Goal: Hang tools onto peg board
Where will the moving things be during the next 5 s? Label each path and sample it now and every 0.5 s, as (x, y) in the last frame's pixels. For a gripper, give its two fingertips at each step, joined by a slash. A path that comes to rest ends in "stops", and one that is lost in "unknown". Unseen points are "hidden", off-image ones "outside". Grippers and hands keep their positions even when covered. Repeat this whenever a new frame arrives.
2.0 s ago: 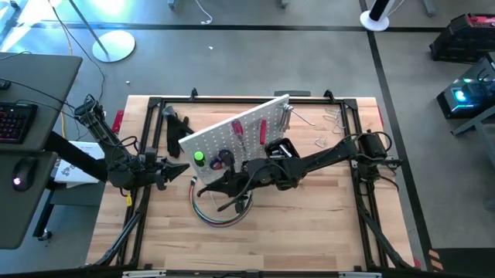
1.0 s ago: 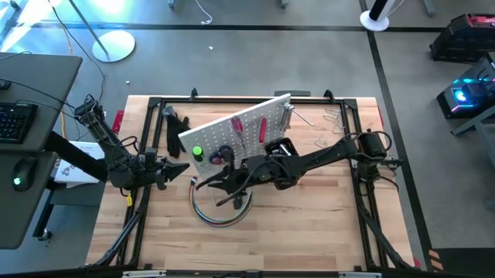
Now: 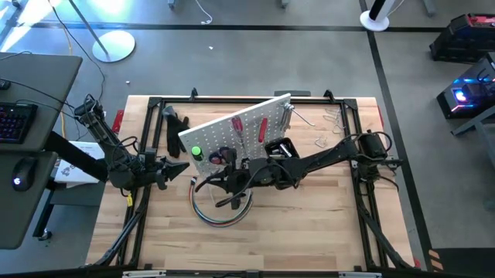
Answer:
robot's left gripper: (189, 165)/(189, 165) (189, 165)/(189, 165) (189, 165)/(189, 165) (189, 165)/(189, 165) (189, 165)/(189, 165) (189, 165)/(189, 165) (189, 165)/(189, 165) (191, 168)/(191, 168) (190, 179)/(190, 179) (197, 172)/(197, 172) (200, 167)/(200, 167)

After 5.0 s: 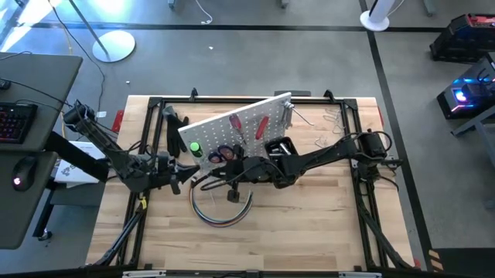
black curved-handled pliers: (203, 179) (203, 181) (203, 181) (209, 180) (215, 178) (216, 179) (217, 182) (220, 189) stops
robot's left gripper: (200, 167)/(200, 167) (204, 173)/(204, 173) (204, 172)/(204, 172) (204, 172)/(204, 172) (204, 172)/(204, 172) (202, 174)/(202, 174) (194, 169)/(194, 169) (184, 177)/(184, 177) (185, 204)/(185, 204) (198, 198)/(199, 201) (210, 191)/(213, 202)

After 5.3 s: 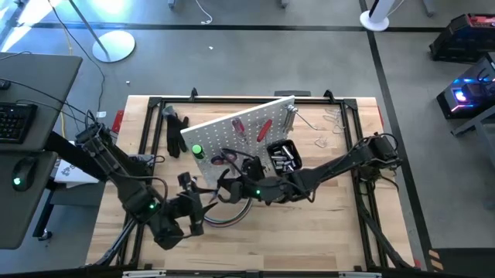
black curved-handled pliers: (221, 188) (222, 186) (222, 185) (221, 187) (225, 194) (237, 201) stops
green-capped tool: (198, 151) (198, 151) (198, 151) (198, 151) (198, 151) (198, 151) (201, 145) (205, 143) (207, 145) (209, 147) (209, 149)
robot's left gripper: (215, 190)/(218, 201) (221, 186)/(223, 193) (222, 187)/(223, 189) (225, 184)/(225, 184) (222, 192)/(222, 192) (203, 218)/(203, 218) (233, 212)/(232, 219) (243, 208)/(239, 219) (242, 201)/(239, 210) (241, 203)/(240, 204) (238, 207)/(238, 207)
robot's right gripper: (219, 181)/(219, 181) (219, 179)/(220, 179) (219, 179)/(220, 179) (215, 184)/(218, 183) (215, 194)/(218, 191) (235, 219)/(236, 212) (257, 214)/(260, 208) (263, 220)/(266, 215) stops

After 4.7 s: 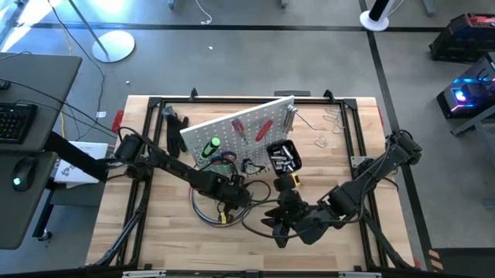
white pegboard: (236, 141) (236, 140) (235, 140) (235, 140) (234, 141) (229, 145) (225, 149) stops
green-capped tool: (210, 148) (208, 150) (205, 153) (204, 152) (204, 155) (198, 161) (191, 166) stops
robot's left gripper: (240, 204)/(240, 205) (237, 209)/(237, 209) (237, 203)/(236, 208) (235, 199)/(234, 209) (231, 208)/(231, 209) (233, 209)/(233, 210) (227, 213)/(227, 213) (225, 220)/(225, 220) (210, 232)/(210, 232) (208, 225)/(208, 225) (205, 196)/(205, 196)

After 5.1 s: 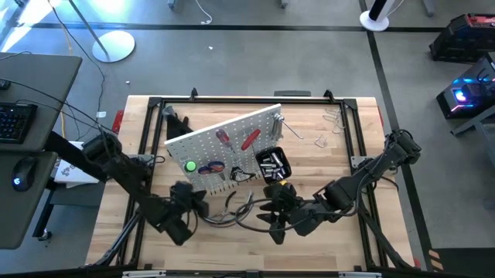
white pegboard: (225, 149) (228, 142) (231, 137) stops
black curved-handled pliers: (231, 205) (231, 205) (231, 205) (231, 204) (231, 204) (230, 204) (232, 202) (224, 203) (211, 212) stops
green-capped tool: (191, 166) (190, 149) (190, 138) (190, 136) stops
robot's left gripper: (206, 192)/(206, 192) (210, 176)/(210, 176) (214, 161)/(214, 161) (205, 207)/(206, 208) (221, 212)/(222, 223) (221, 206)/(226, 218) (220, 206)/(221, 209) (215, 201)/(216, 204) (204, 201)/(204, 201) (197, 220)/(198, 228) (197, 214)/(201, 227)

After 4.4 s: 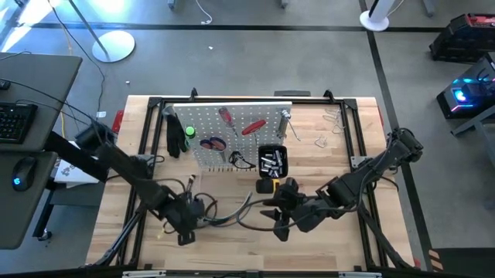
black curved-handled pliers: (210, 212) (210, 212) (210, 212) (213, 211) (216, 210) (220, 208) (228, 199) (236, 190) (244, 185) (254, 185) (263, 184)
robot's left gripper: (197, 221)/(197, 225) (198, 216)/(201, 230) (198, 214)/(202, 227) (196, 214)/(197, 217) (196, 211)/(196, 214) (216, 215)/(214, 219) (234, 202)/(231, 205) (249, 198)/(246, 200) (248, 199)/(245, 201) (247, 200)/(244, 202) (230, 208)/(223, 213)
robot's right gripper: (260, 212)/(263, 205) (265, 211)/(267, 204) (265, 209)/(267, 202) (266, 206)/(269, 198) (268, 205)/(270, 197) (257, 212)/(256, 201) (242, 192)/(239, 176) (242, 201)/(238, 186) (241, 199)/(238, 188) (240, 192)/(240, 191) (261, 196)/(260, 195)

